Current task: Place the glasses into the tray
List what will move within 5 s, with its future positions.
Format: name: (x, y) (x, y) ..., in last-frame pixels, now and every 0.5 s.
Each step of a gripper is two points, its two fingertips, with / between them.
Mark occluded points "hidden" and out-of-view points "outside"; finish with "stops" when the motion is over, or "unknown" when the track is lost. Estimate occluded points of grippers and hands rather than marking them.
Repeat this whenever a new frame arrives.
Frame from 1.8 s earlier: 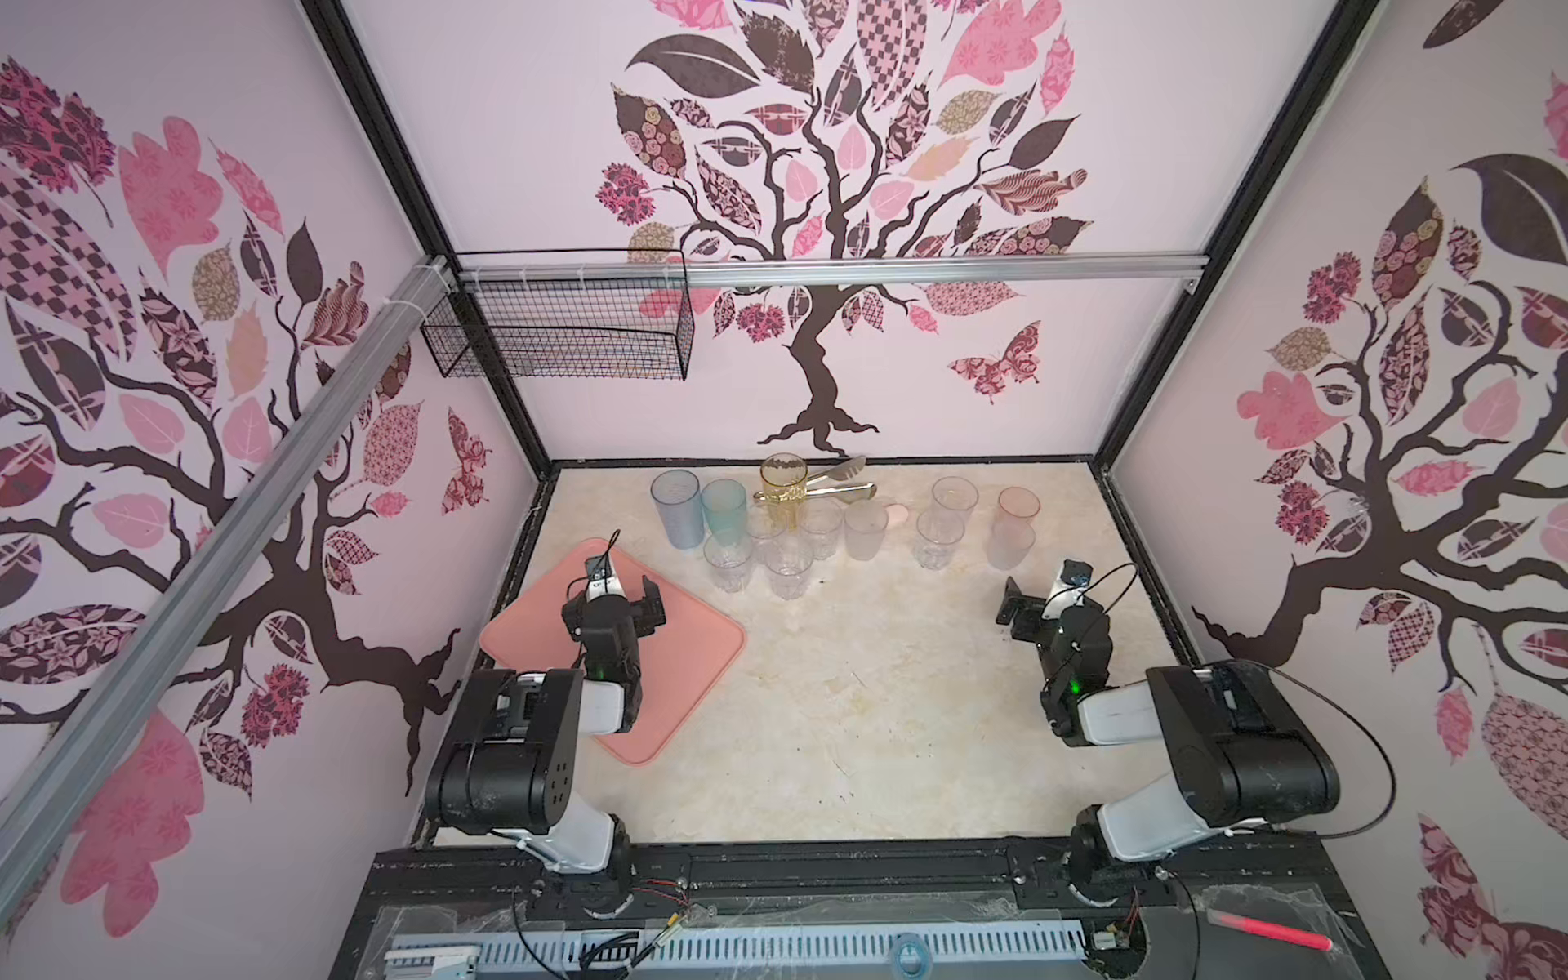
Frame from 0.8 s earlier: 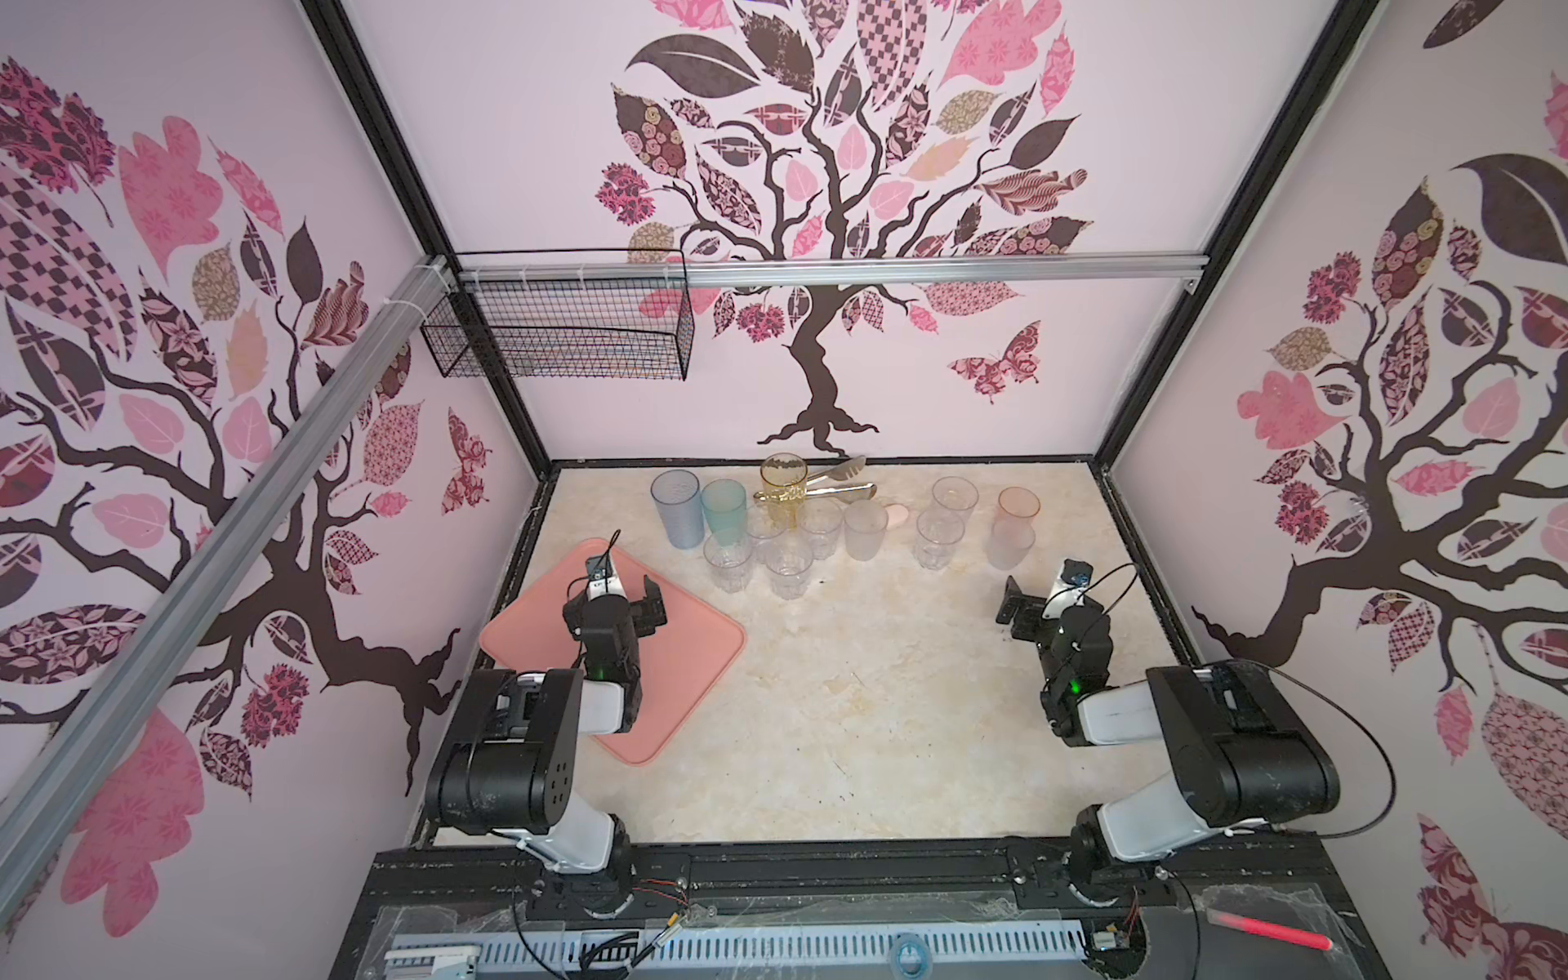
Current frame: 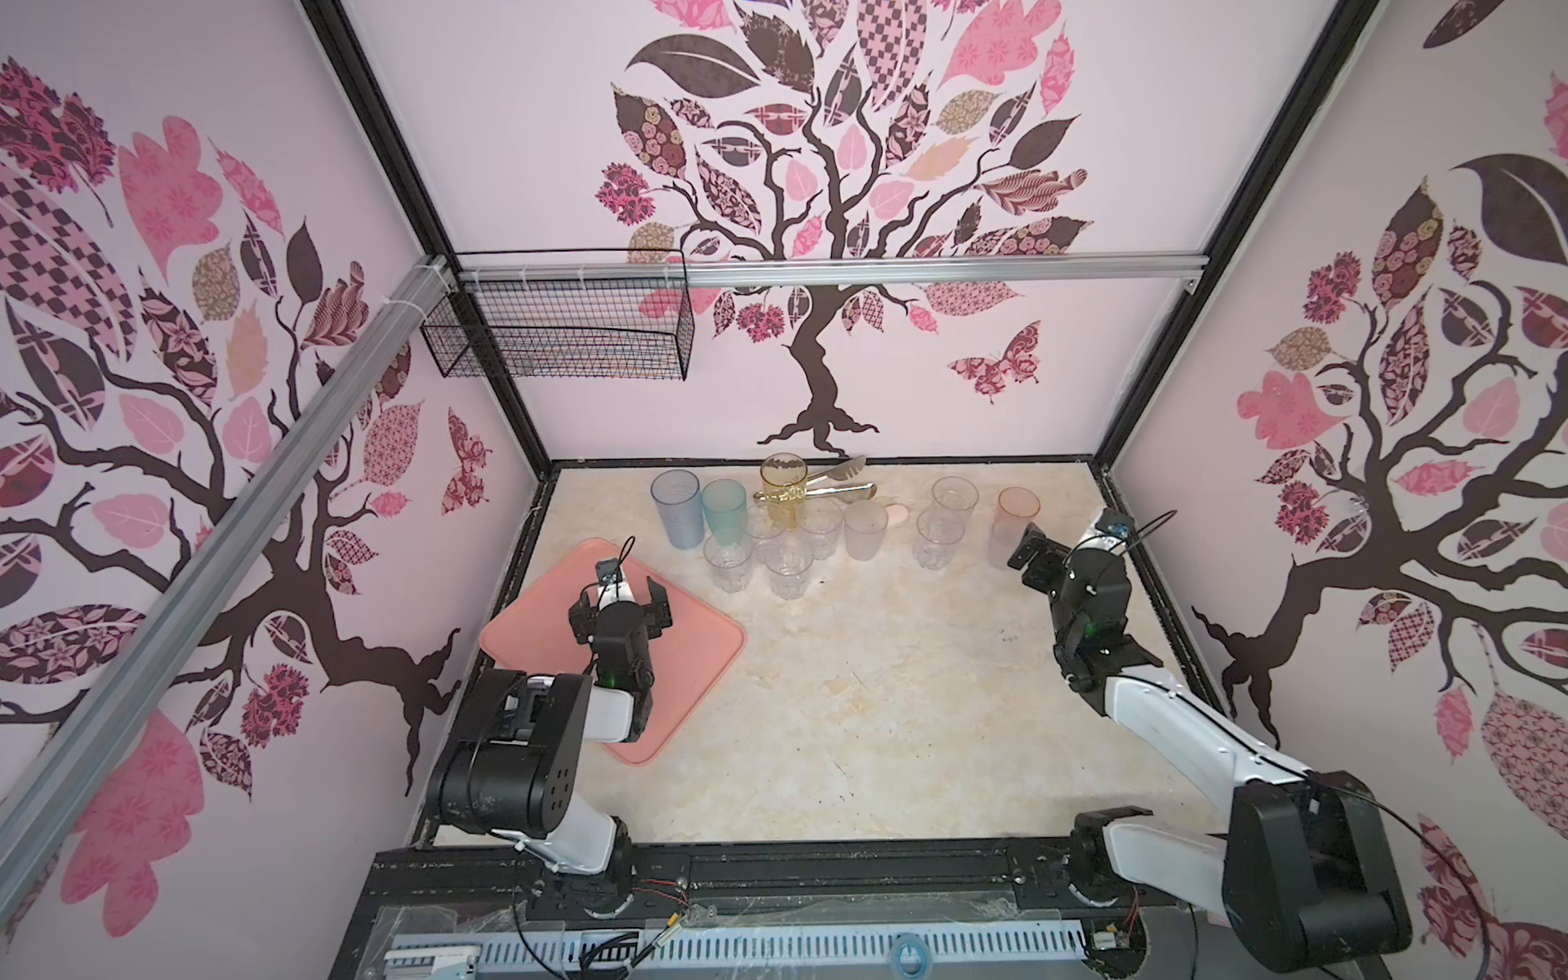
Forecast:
pink tray: (612, 647) (612, 647) (612, 647) (612, 647) (612, 647) (618, 650) (669, 666) (720, 693) (730, 695) (734, 697) (750, 714)
robot's left gripper: (588, 594)/(646, 580) (588, 593)/(646, 579) (569, 537)/(632, 521) (549, 534)/(603, 507) (584, 563)/(638, 545) (583, 565)/(638, 549) (594, 565)/(646, 551) (612, 597)/(659, 583) (606, 609)/(652, 587) stops
robot's right gripper: (1027, 526)/(1084, 550) (909, 521)/(953, 542) (880, 575)/(920, 589) (749, 660)/(789, 658) (723, 653)/(762, 650) (724, 661)/(760, 649) (782, 689)/(812, 666) (854, 682)/(887, 657) (855, 670)/(897, 672) (857, 709)/(881, 713) (871, 697)/(876, 698)

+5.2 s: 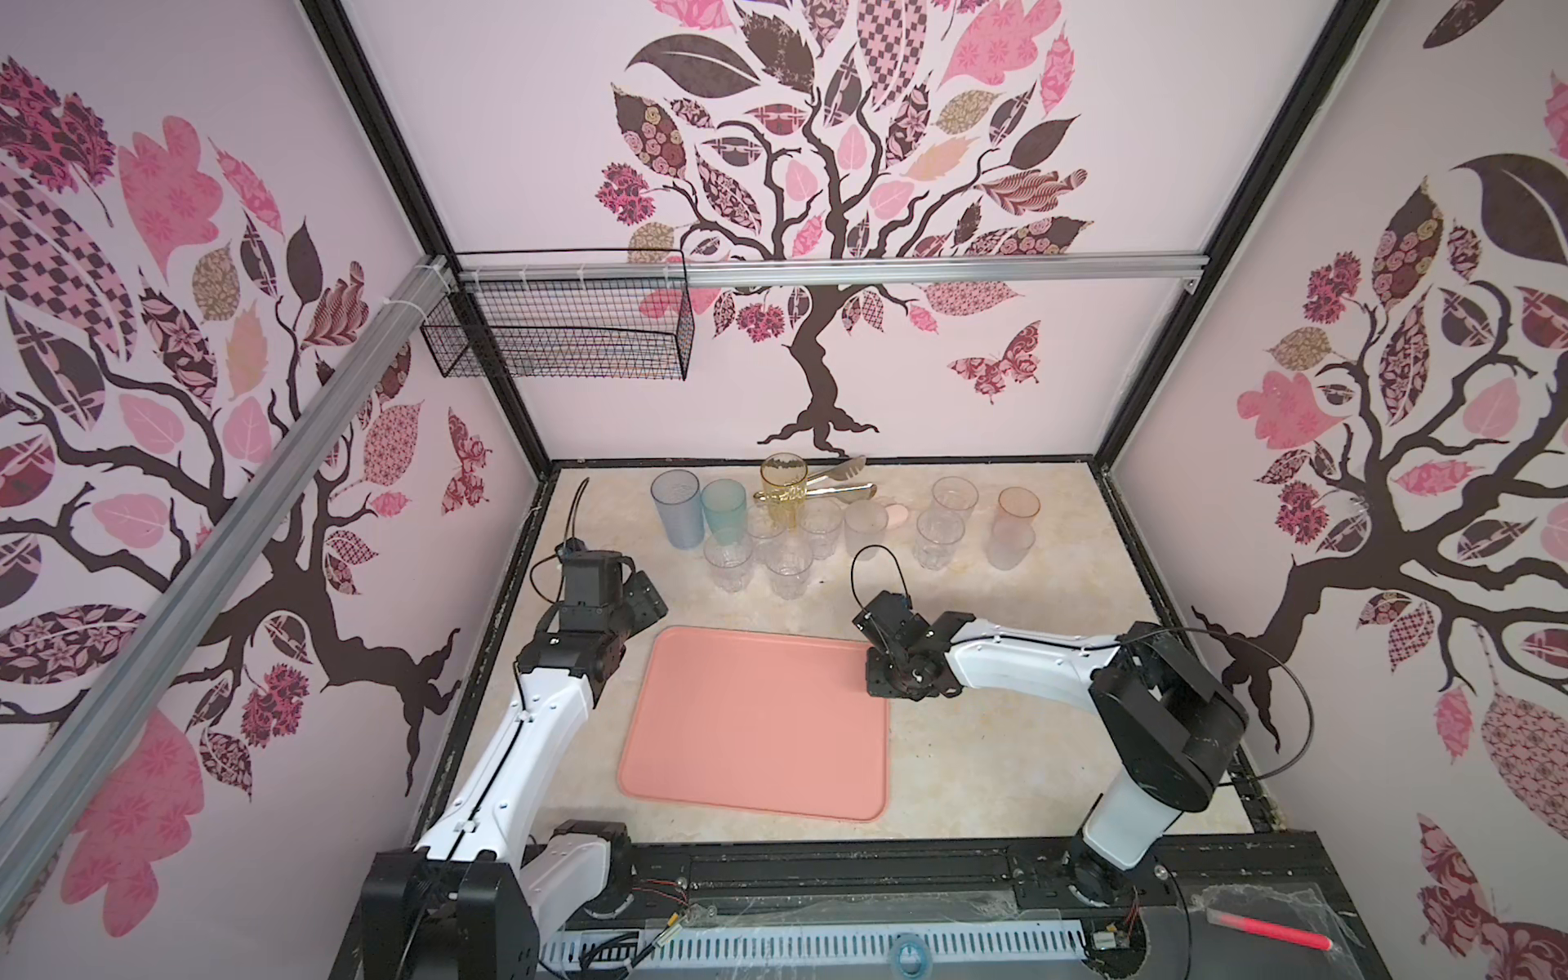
pink tray: (757, 720) (806, 684) (806, 679) (806, 679) (820, 679) (835, 679) stops
robot's left gripper: (607, 612)/(650, 588) (626, 639)/(666, 613) (647, 651)/(686, 626) (658, 664)/(695, 637) (712, 677)/(750, 656) (671, 603)/(716, 583) (633, 510)/(682, 491) (636, 497)/(686, 485) (633, 492)/(661, 486) (647, 489)/(648, 489) (636, 489)/(637, 489)
robot's right gripper: (884, 682)/(888, 682) (916, 636)/(920, 636) (932, 613)/(937, 612) (912, 638)/(939, 637) (932, 649)/(951, 651) (931, 613)/(965, 616) (893, 648)/(926, 646) (891, 649)/(924, 647) (891, 658)/(924, 656) (890, 667)/(923, 665) (890, 670)/(923, 669)

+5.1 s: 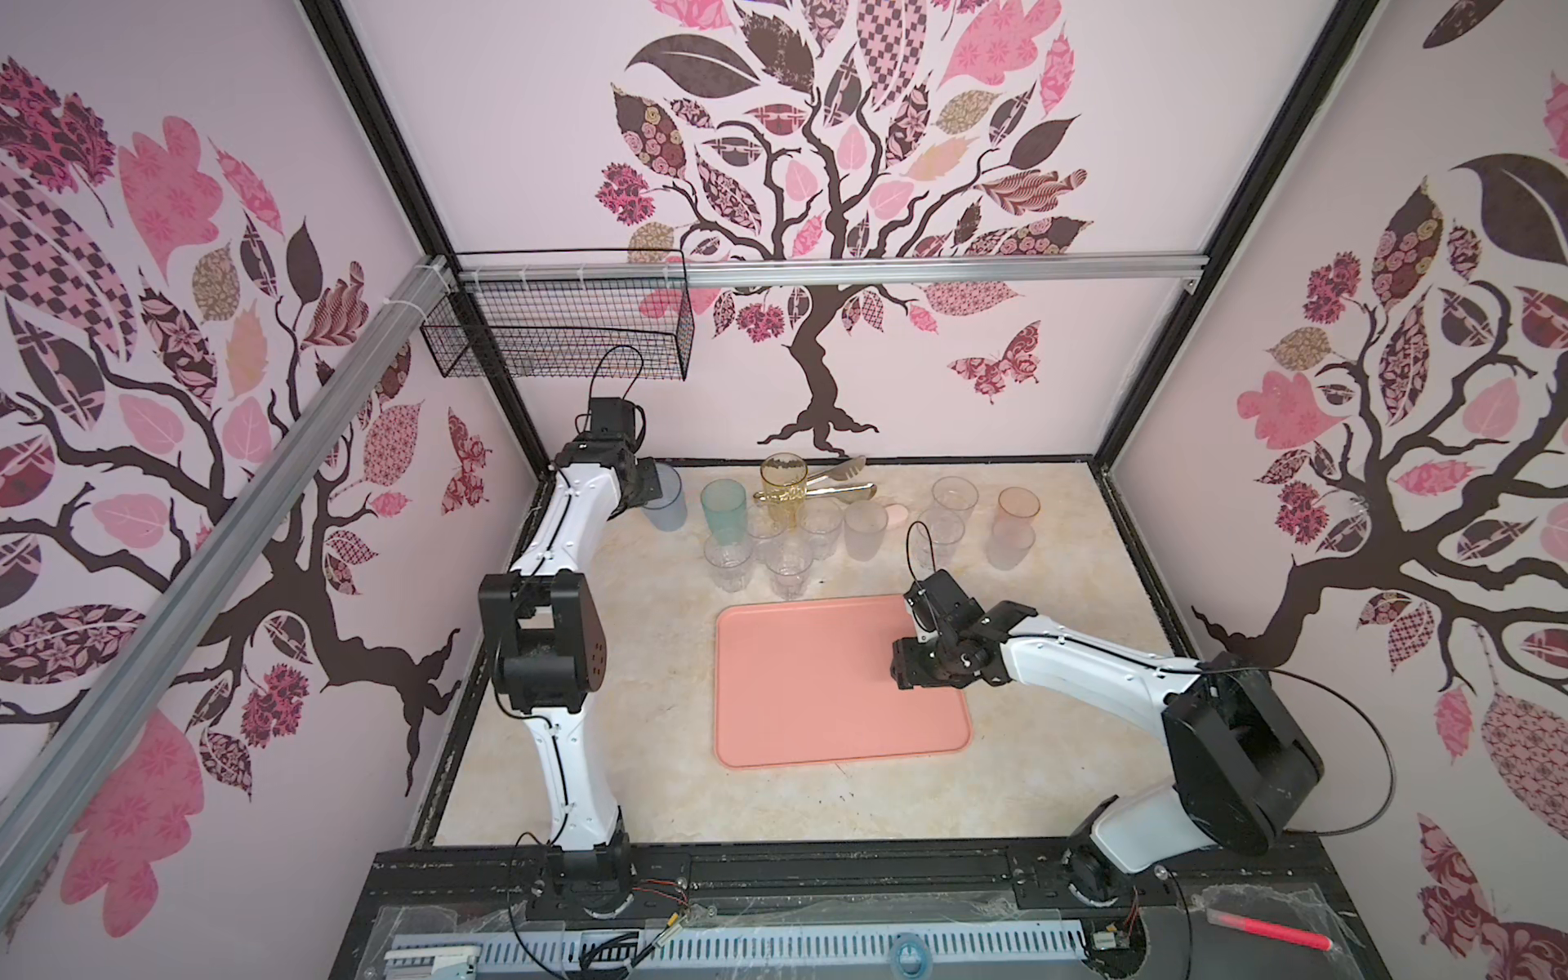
blue glass: (662, 495) (676, 544) (694, 570) (713, 591) (733, 612) stops
robot's left gripper: (629, 491)/(630, 491) (625, 529)/(626, 529) (696, 605)/(697, 604) (700, 610)/(702, 610) (702, 597)/(703, 597) (694, 583)/(714, 584) (663, 563)/(697, 560) (641, 624)/(684, 612) (639, 633)/(682, 617) (617, 593)/(664, 579) (628, 586)/(672, 573)
robot's right gripper: (891, 673)/(924, 672) (893, 677)/(926, 675) (878, 688)/(911, 685) (877, 692)/(910, 689) (880, 697)/(913, 694) (879, 696)/(913, 693) (861, 663)/(895, 660) (845, 635)/(881, 631) (842, 532)/(875, 537) (800, 458)/(832, 464) (789, 467)/(819, 468)

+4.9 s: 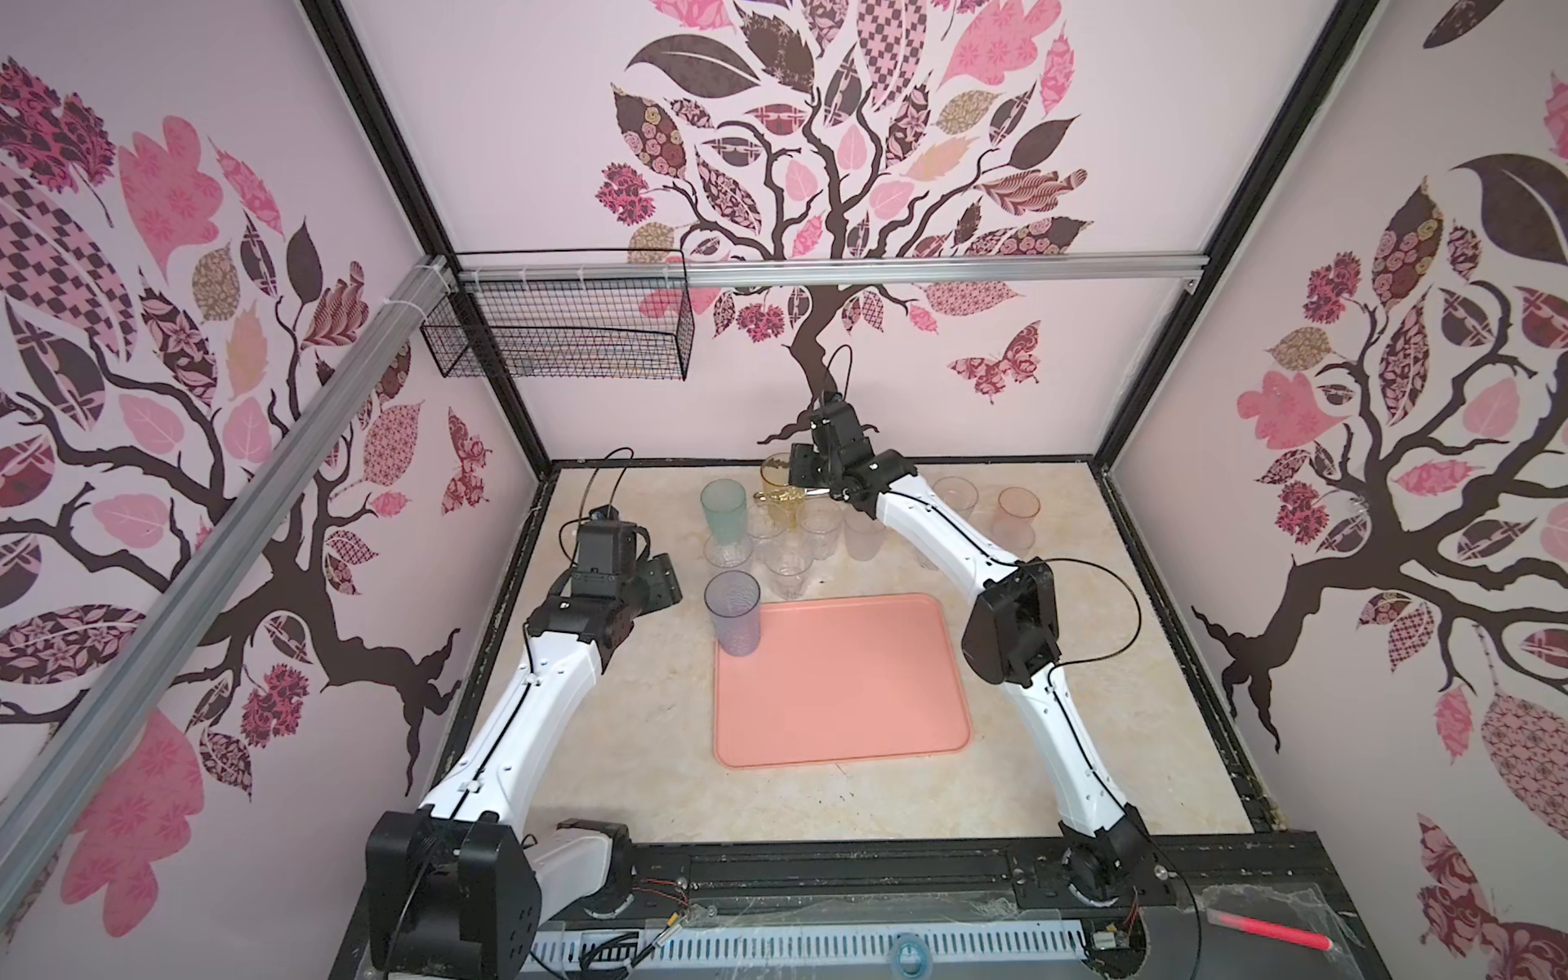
amber glass: (784, 490) (784, 490) (784, 490) (788, 492) (789, 492) (783, 487) (783, 454) (800, 449) (818, 528) (805, 615) (777, 679)
robot's left gripper: (625, 585)/(669, 572) (633, 587)/(676, 574) (632, 587)/(675, 574) (632, 587)/(675, 575) (632, 587)/(674, 574) (631, 587)/(673, 574) (631, 587)/(673, 574) (630, 589)/(672, 576) (625, 597)/(671, 588) (634, 631)/(679, 627) (621, 631)/(666, 621)
robot's right gripper: (790, 458)/(820, 460) (788, 471)/(815, 471) (794, 469)/(815, 469) (797, 471)/(812, 472) (798, 472)/(811, 473) (803, 474)/(808, 474) (806, 451)/(811, 452) (827, 433)/(831, 434) (845, 506)/(848, 507) (857, 645)/(861, 645) (801, 663)/(805, 662)

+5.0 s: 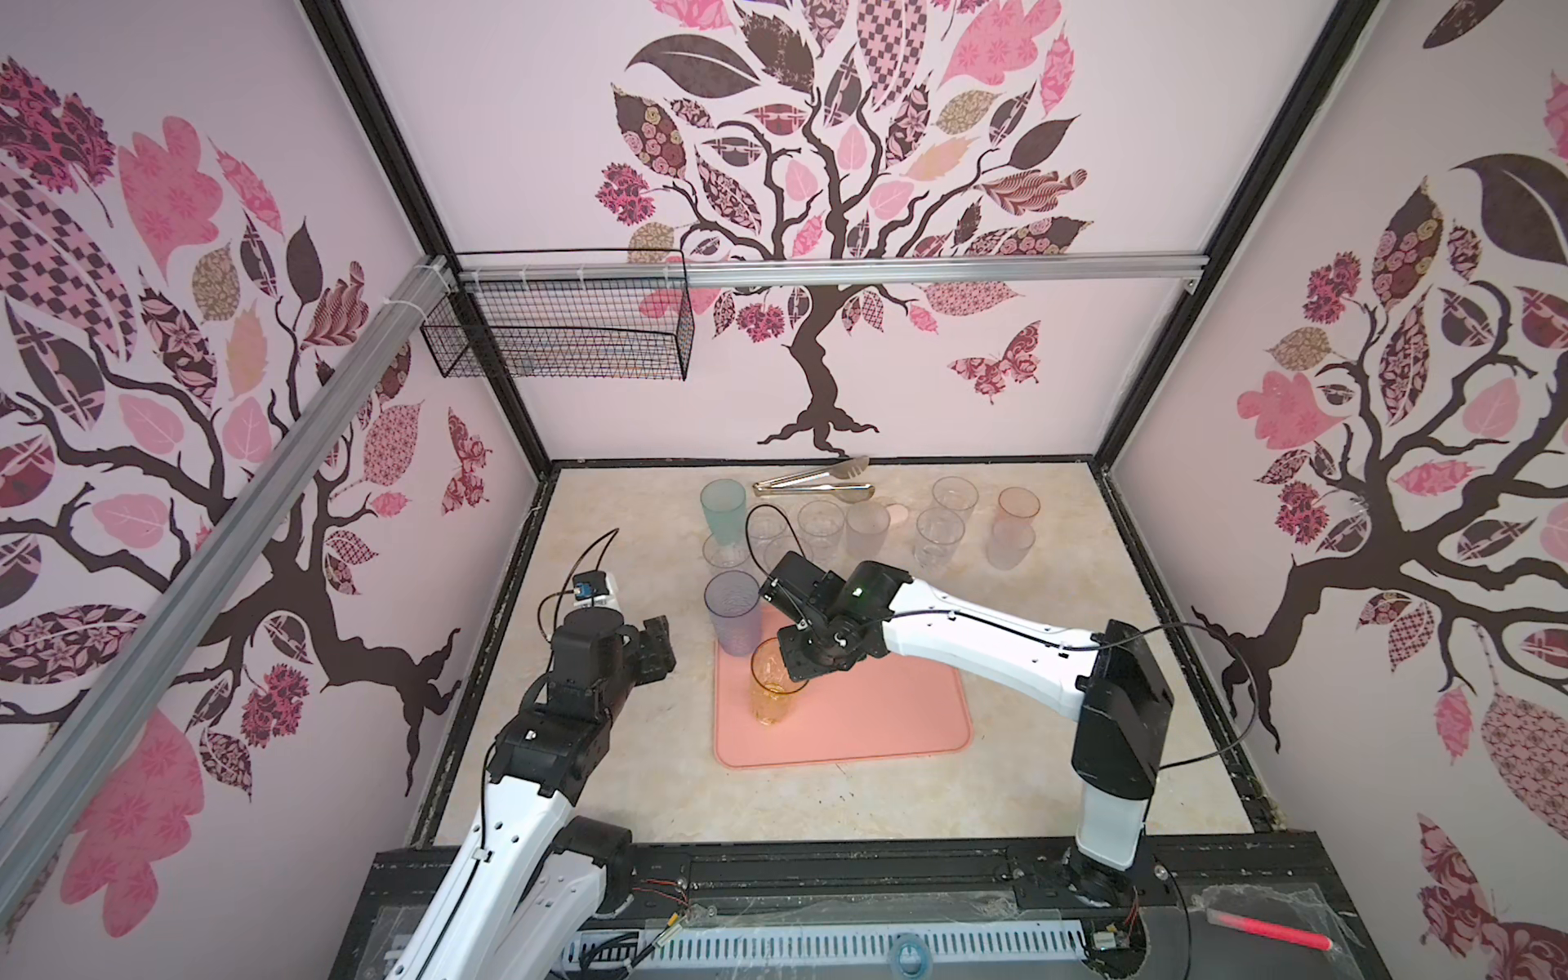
amber glass: (777, 679) (749, 673) (747, 669) (744, 669) stops
robot's left gripper: (621, 631)/(666, 621) (623, 627)/(667, 617) (624, 626)/(668, 616) (625, 626)/(669, 616) (627, 626)/(670, 616) (628, 626)/(672, 617) (630, 627)/(673, 617) (636, 630)/(678, 621) (647, 616)/(690, 608) (654, 544)/(693, 532) (661, 521)/(694, 506)
robot's right gripper: (801, 663)/(805, 662) (772, 655)/(775, 653) (768, 648)/(771, 646) (762, 651)/(772, 647) (755, 655)/(766, 651) (750, 661)/(762, 657) (746, 660)/(768, 653) (759, 642)/(785, 636) (790, 648)/(818, 643) (803, 638)/(842, 632) (850, 627)/(890, 629)

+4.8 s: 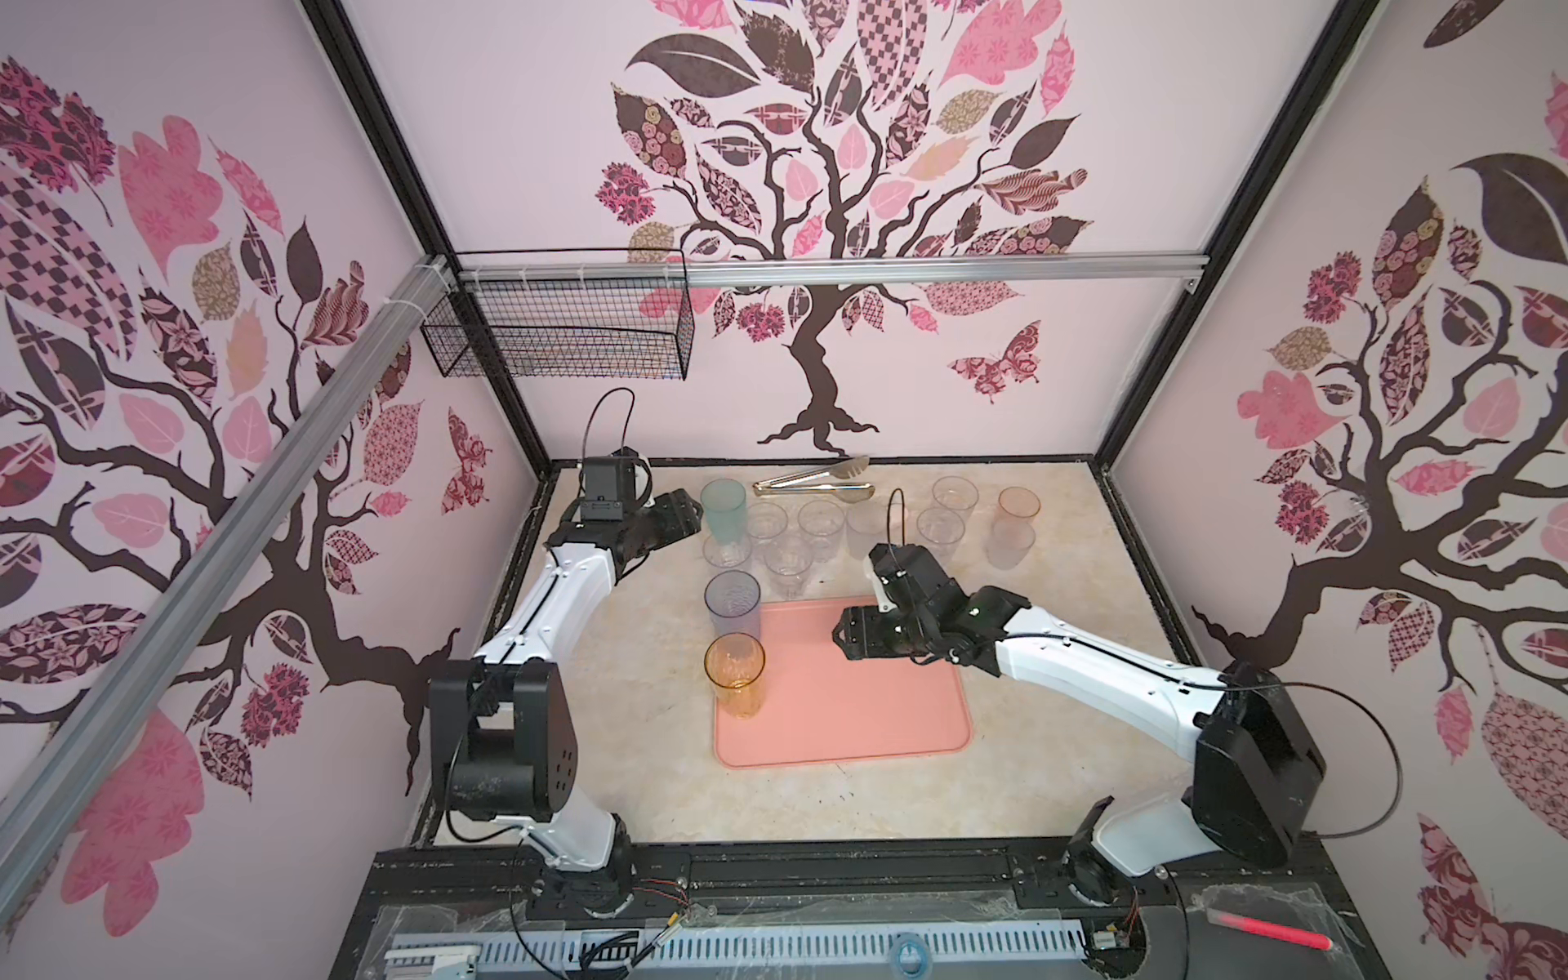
teal glass: (725, 512) (725, 512) (725, 512) (725, 512) (727, 508) (726, 488) (718, 456) (722, 452) (755, 531) (792, 654) (791, 698)
robot's left gripper: (664, 524)/(699, 508) (664, 506)/(695, 493) (679, 509)/(706, 499) (690, 500)/(711, 496) (700, 495)/(711, 493) (701, 490)/(702, 490) (690, 447)/(691, 447) (668, 434)/(670, 434) (751, 515)/(752, 516) (781, 661)/(782, 661) (769, 677)/(770, 678)
robot's right gripper: (833, 637)/(872, 635) (856, 627)/(896, 630) (854, 630)/(894, 633) (852, 633)/(893, 637) (851, 636)/(892, 640) (850, 637)/(892, 641) (850, 637)/(891, 641) (850, 637)/(892, 641) (859, 617)/(904, 619) (877, 664)/(920, 664) (856, 737)/(898, 711)

